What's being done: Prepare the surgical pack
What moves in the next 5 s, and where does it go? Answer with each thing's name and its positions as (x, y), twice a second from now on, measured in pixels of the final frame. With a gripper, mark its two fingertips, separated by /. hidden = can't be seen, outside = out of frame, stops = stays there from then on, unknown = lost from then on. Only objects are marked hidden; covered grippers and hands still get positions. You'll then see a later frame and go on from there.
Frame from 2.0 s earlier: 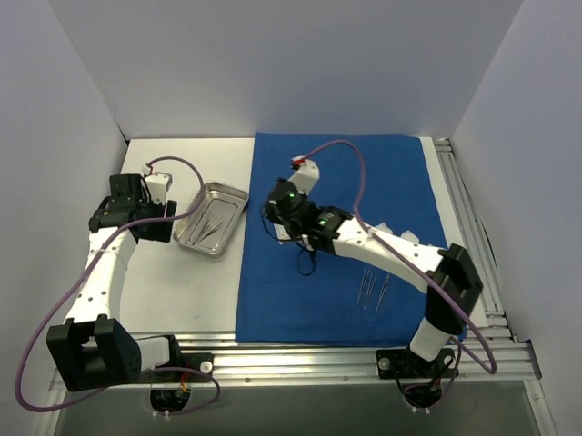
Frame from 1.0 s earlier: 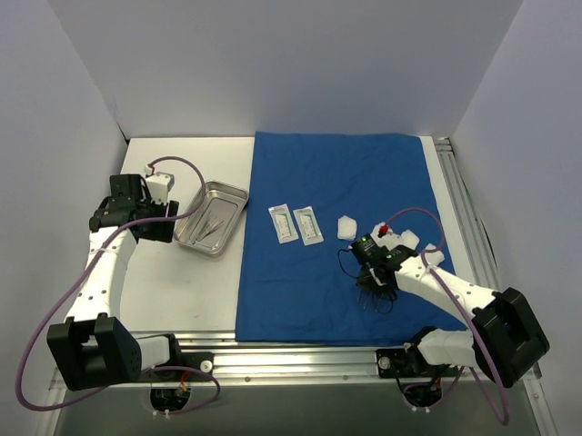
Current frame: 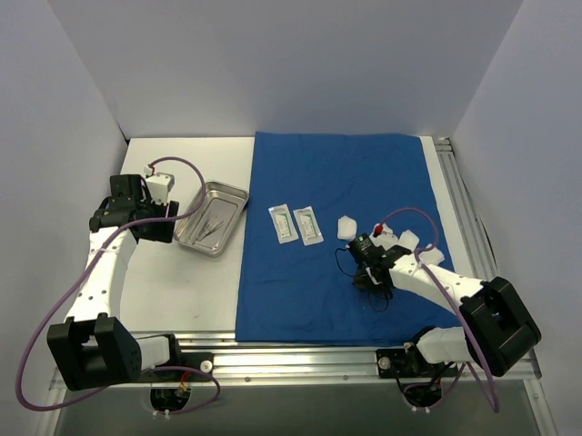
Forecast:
metal tweezers: (363, 284) (363, 280) (270, 223) (218, 229) (209, 234) stops
robot's right gripper: (360, 286)/(363, 287) (362, 284)/(362, 284) (266, 214)/(266, 214) (213, 224)/(213, 224) (208, 227)/(208, 227) (214, 229)/(214, 229) (214, 227)/(216, 228) (214, 214)/(217, 215) (313, 232)/(318, 234) (361, 274)/(368, 277) (366, 284)/(372, 288)

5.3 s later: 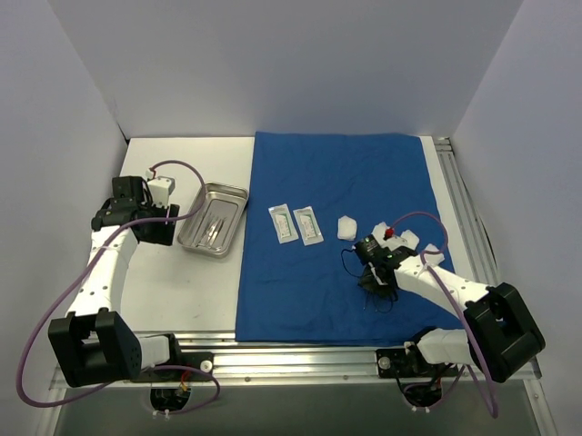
metal tweezers: (369, 291) (318, 256) (267, 228) (222, 231) (220, 231) stops
metal tweezers: (383, 292) (383, 292) (383, 292) hidden hidden (383, 292) (383, 292) (383, 292) (381, 291) (381, 283) (314, 247)
robot's right gripper: (367, 288)/(372, 291) (365, 276)/(365, 276) (249, 219)/(249, 219) (222, 229)/(222, 229) (221, 227)/(222, 227) (215, 219)/(218, 220) (269, 212)/(273, 213) (369, 271)/(377, 275) (378, 288)/(385, 293) (377, 290)/(377, 290) (323, 234)/(323, 234)

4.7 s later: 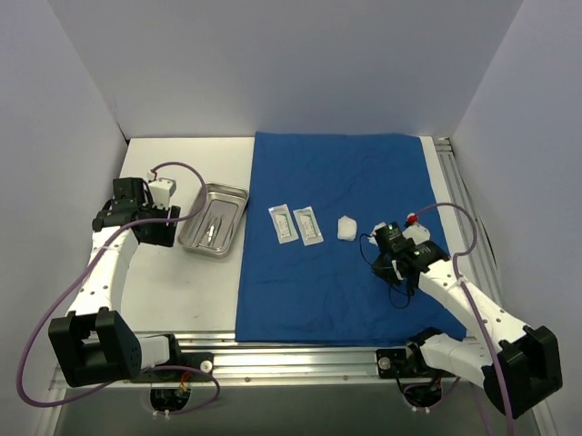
metal tweezers: (384, 272) (252, 225) (224, 231) stops
white gauze pad: (346, 228) hidden (346, 228) (346, 228) (346, 228) (346, 228) (346, 228) (346, 228) (346, 228) (349, 227) (369, 222)
robot's right gripper: (376, 273)/(376, 273) (250, 219)/(250, 219) (222, 223)/(222, 223) (220, 225)/(222, 226) (216, 211)/(220, 211) (346, 202)/(352, 205) (357, 224)/(363, 227) (353, 231)/(359, 234) (349, 230)/(353, 232) (351, 230)/(351, 230) (381, 224)/(381, 224)

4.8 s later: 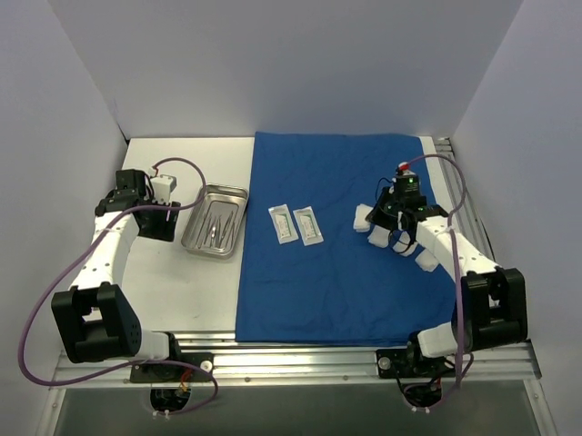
white gauze pad: (363, 218) (382, 231) (379, 226) (379, 231) (380, 233) (380, 233) (379, 232) (378, 231) (378, 225) (346, 197) (250, 182)
white gauze pad: (380, 234) (380, 234) (380, 234) (380, 234) (380, 234) (380, 234) (379, 234) (378, 234) (377, 228) (345, 200) (249, 185)
robot's right gripper: (368, 218)/(368, 218) (387, 234)/(387, 234) (383, 227)/(383, 227) (382, 232)/(382, 232) (387, 236)/(390, 238) (385, 239)/(392, 242) (381, 234)/(387, 237) (379, 232)/(381, 233) (380, 227)/(381, 228) (360, 201)/(361, 201) (243, 170)/(244, 170)

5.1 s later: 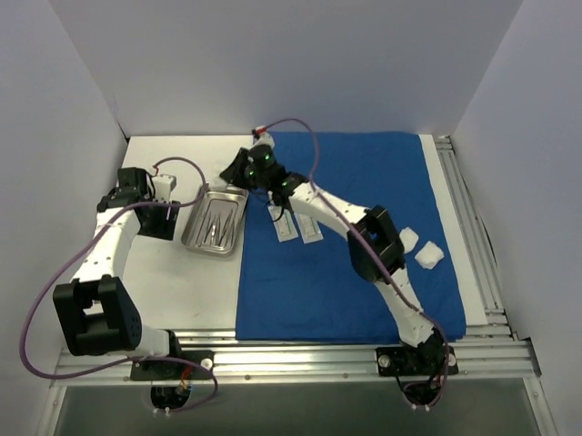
white gauze pad: (217, 180) (208, 197) (208, 201) stops
white gauze pad: (217, 183) (208, 199) (208, 203) stops
robot's left gripper: (149, 235)/(172, 239) (148, 235)/(171, 239) (148, 235)/(171, 239) (148, 235)/(171, 239) (148, 235)/(171, 239) (148, 235)/(171, 239) (145, 230)/(168, 234) (147, 231)/(170, 235) (149, 230)/(172, 235) (176, 237)/(194, 243) (177, 237)/(195, 244)
robot's right gripper: (221, 177)/(222, 177) (204, 199)/(205, 199) (209, 198)/(209, 198) (210, 202)/(211, 202) (209, 200)/(216, 203) (207, 195)/(220, 198) (256, 176)/(269, 179) (408, 228)/(416, 235) (411, 241)/(418, 248) (406, 241)/(414, 248) (404, 238)/(410, 243)

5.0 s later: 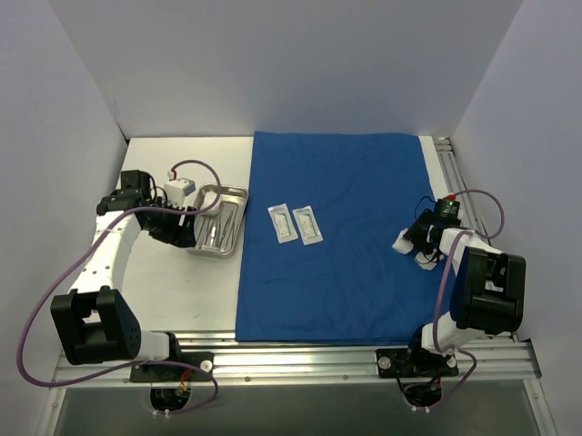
white gauze pad: (405, 242) (403, 241) (425, 250) (426, 253) (426, 255) (426, 253) (426, 252) (422, 237) (318, 187) (271, 193) (224, 199)
white gauze pad: (429, 257) (429, 257) (429, 257) (429, 257) (428, 258) (428, 255) (427, 254) (422, 241) (318, 191) (271, 196) (224, 202)
robot's left gripper: (177, 237)/(196, 244) (176, 237)/(195, 244) (175, 237)/(194, 244) (173, 237)/(192, 243) (173, 236)/(192, 243) (173, 236)/(192, 243) (173, 237)/(193, 244) (172, 237)/(192, 243) (160, 234)/(182, 238) (154, 233)/(176, 237) (154, 232)/(176, 236)
robot's right gripper: (404, 238)/(410, 243) (406, 240)/(406, 240) (430, 247)/(430, 247) (431, 253)/(431, 253) (430, 254)/(438, 262) (429, 252)/(436, 261) (430, 252)/(431, 254) (435, 237)/(436, 239) (310, 181)/(311, 182) (218, 192)/(220, 192) (222, 196)/(223, 196)

